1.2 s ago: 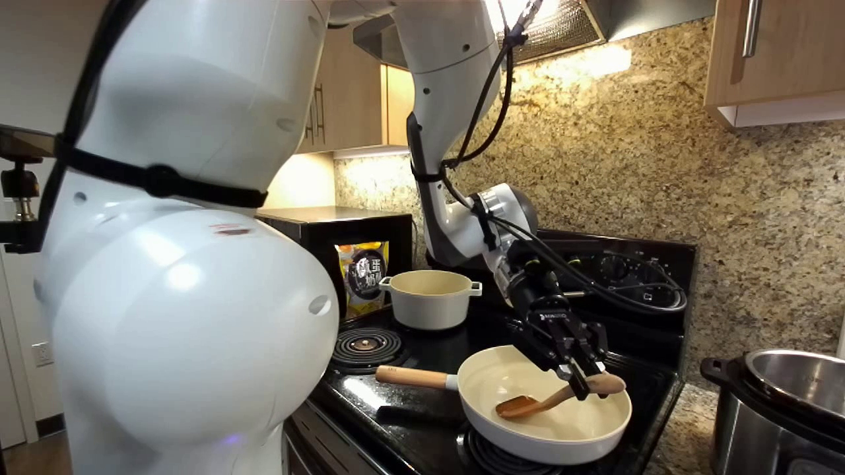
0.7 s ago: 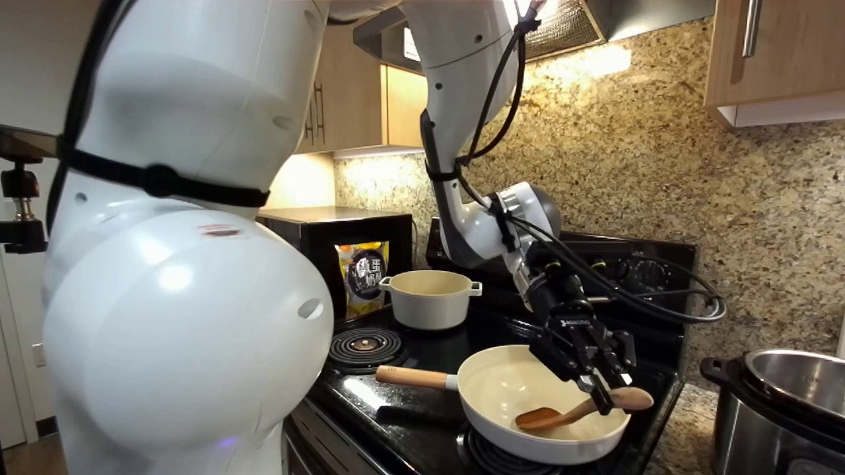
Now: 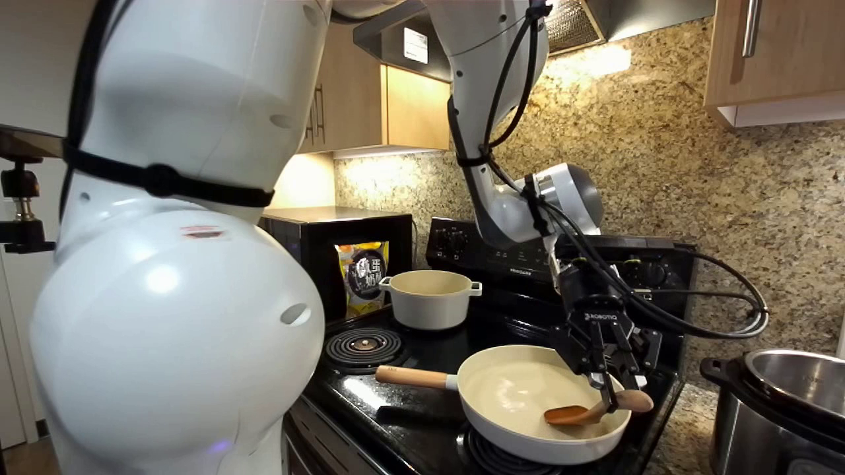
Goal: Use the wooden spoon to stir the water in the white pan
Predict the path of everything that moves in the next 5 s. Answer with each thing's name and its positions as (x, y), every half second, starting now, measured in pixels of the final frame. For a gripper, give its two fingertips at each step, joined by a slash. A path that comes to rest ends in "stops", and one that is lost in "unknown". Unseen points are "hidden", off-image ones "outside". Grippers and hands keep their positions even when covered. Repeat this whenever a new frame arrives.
wooden spoon: (595, 410) (600, 391) (582, 383) (563, 377) (550, 378) (555, 389) (576, 402) (587, 403) (590, 391) (576, 381) (553, 375)
gripper: (641, 411)/(619, 410) (640, 386)/(619, 385) (623, 377)/(604, 376) (598, 375)/(581, 375) (593, 373)/(577, 374) (605, 389)/(589, 390) (631, 401)/(612, 401) (634, 406)/(612, 403) (631, 387)/(610, 385) (612, 378)/(593, 377) (594, 372)/(578, 373)

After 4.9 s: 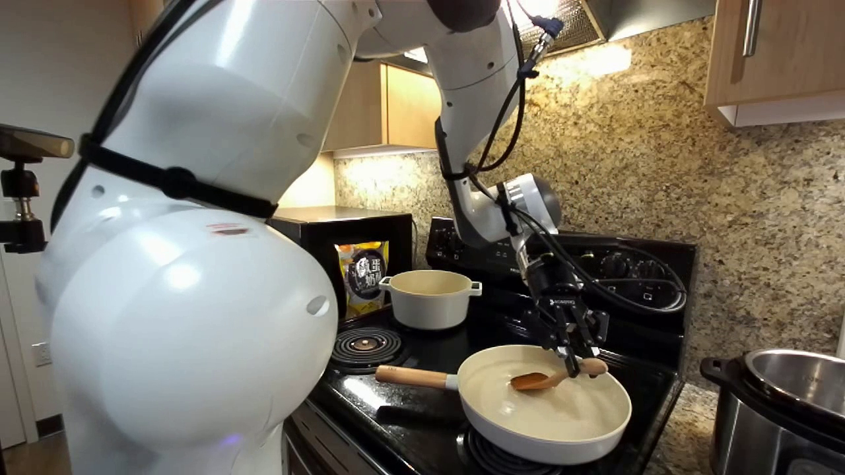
wooden spoon: (557, 376) (542, 374) (539, 387) (557, 397) (575, 408) (583, 413) (573, 409) (568, 406) (565, 407) stops
gripper: (597, 374)/(580, 375) (587, 372)/(573, 373) (588, 388)/(574, 389) (627, 423)/(610, 425) (637, 432)/(621, 433) (641, 441)/(625, 442) (647, 438)/(617, 440) (650, 431)/(605, 434) (622, 401)/(574, 411) (584, 363)/(542, 382) (567, 327)/(528, 350)

